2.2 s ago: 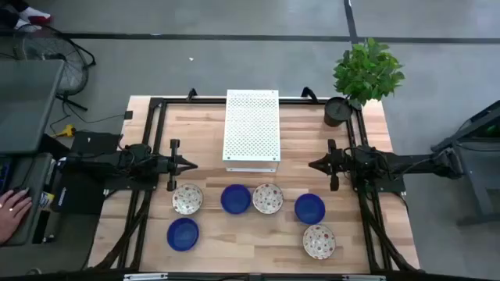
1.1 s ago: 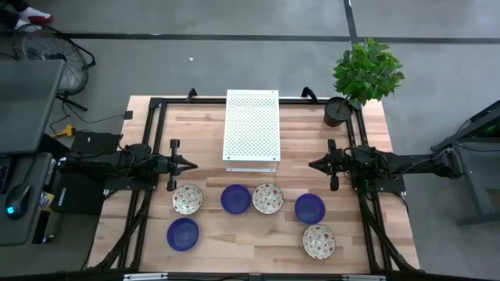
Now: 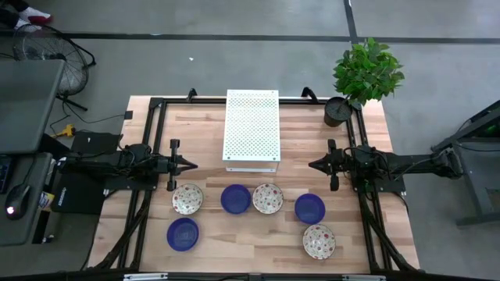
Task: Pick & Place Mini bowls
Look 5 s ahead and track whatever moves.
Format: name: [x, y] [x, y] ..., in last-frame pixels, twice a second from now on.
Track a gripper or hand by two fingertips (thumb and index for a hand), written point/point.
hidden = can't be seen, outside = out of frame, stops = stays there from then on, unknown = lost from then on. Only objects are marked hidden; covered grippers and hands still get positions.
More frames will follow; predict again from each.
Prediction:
robot's right gripper: [308, 165]/[308, 165] [308, 165]/[308, 165] [308, 165]/[308, 165] [308, 165]/[308, 165] [308, 165]/[308, 165] [308, 165]/[308, 165] [308, 164]/[308, 164] [312, 165]/[312, 165] [303, 178]/[303, 178] [299, 206]/[299, 206] [319, 238]/[319, 238]

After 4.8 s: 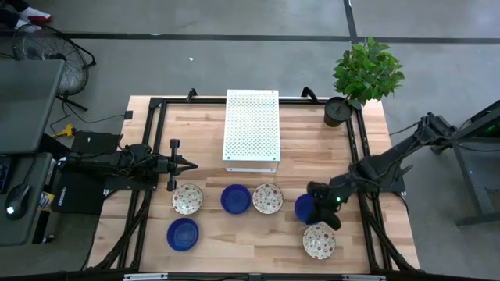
white floral mini bowl: [319, 242] [319, 242] [319, 242] [319, 242] [319, 242] [319, 242] [319, 242] [319, 242] [320, 244] [319, 249] [304, 237]
robot's right gripper: [308, 227]/[308, 227] [337, 248]/[337, 248] [345, 251]/[345, 251] [335, 240]/[335, 240] [331, 233]/[331, 233] [329, 231]/[333, 225] [328, 235]/[332, 228] [327, 235]/[330, 231] [328, 234]/[329, 234] [328, 240]/[328, 240] [315, 230]/[315, 230]

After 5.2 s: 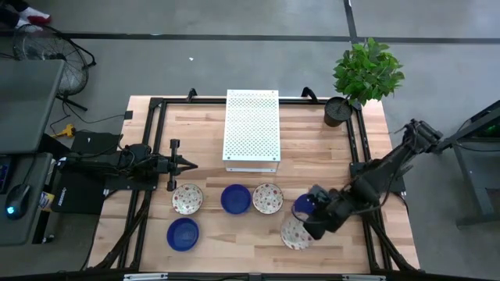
white floral mini bowl: [298, 232] [278, 196] [262, 159] [248, 119] [248, 105] [251, 98] [251, 100] [252, 99] stops
human hand: outside outside outside outside outside [283, 279]/[305, 279] [282, 279]/[301, 274] [284, 279]/[299, 267] stops
robot's right gripper: [308, 220]/[308, 220] [287, 180]/[287, 180] [274, 152]/[274, 152] [262, 114]/[262, 114] [256, 103]/[256, 103] [264, 99]/[264, 99] [260, 99]/[260, 99] [265, 100]/[265, 100] stops

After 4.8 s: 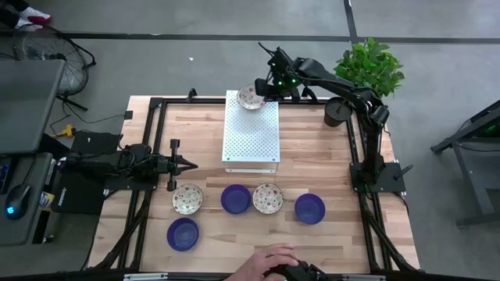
human hand: [285, 278]/[298, 264] [284, 279]/[298, 266] [280, 279]/[296, 272] [273, 279]/[289, 279] outside outside outside outside outside outside outside
robot's right gripper: [263, 101]/[265, 101] [261, 102]/[264, 103] [258, 104]/[262, 105] [256, 110]/[260, 110] [256, 110]/[260, 110] [271, 136]/[273, 133] [293, 160]/[296, 155] [293, 187]/[296, 182] [280, 196]/[288, 191] [276, 197]/[283, 192] [278, 194]/[282, 192]

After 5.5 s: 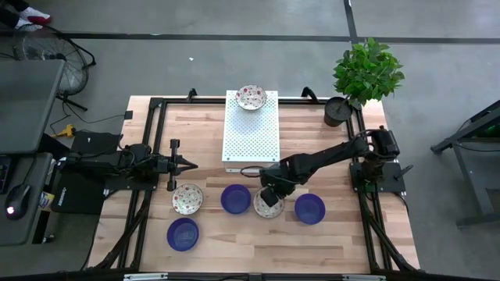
white floral mini bowl: [269, 202] [271, 201] [272, 178] [270, 141] [255, 103] [248, 89] [250, 91] stops
human hand: outside outside outside outside [273, 279]/[305, 277] [276, 277]/[300, 265] [282, 271]/[296, 253] [282, 270]/[295, 251] stops
robot's right gripper: [278, 197]/[279, 197] [279, 198]/[279, 198] [280, 171]/[280, 171] [279, 130]/[279, 130] [265, 93]/[265, 93] [258, 88]/[258, 88] [259, 93]/[260, 93] stops

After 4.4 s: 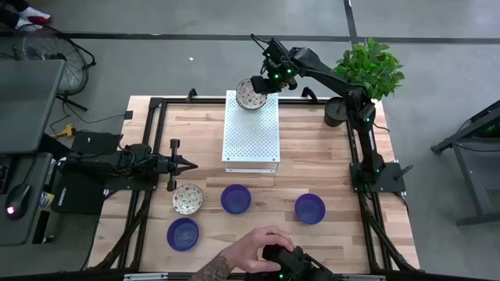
human hand: [280, 268]/[292, 250] [280, 268]/[292, 250] [280, 268]/[292, 250] [280, 267]/[292, 250] [280, 267]/[292, 249] [280, 266]/[292, 249] [280, 267]/[292, 250] [279, 272]/[292, 262] [278, 278]/[293, 273] [266, 279]/[280, 278] outside
robot's right gripper: [261, 94]/[262, 94] [261, 94]/[262, 94] [261, 94]/[262, 94] [262, 94]/[263, 94] [262, 95]/[263, 95] [260, 95]/[264, 95] [257, 94]/[262, 93] [257, 92]/[263, 91] [259, 88]/[264, 86] [254, 85]/[255, 84] [251, 91]/[251, 91]

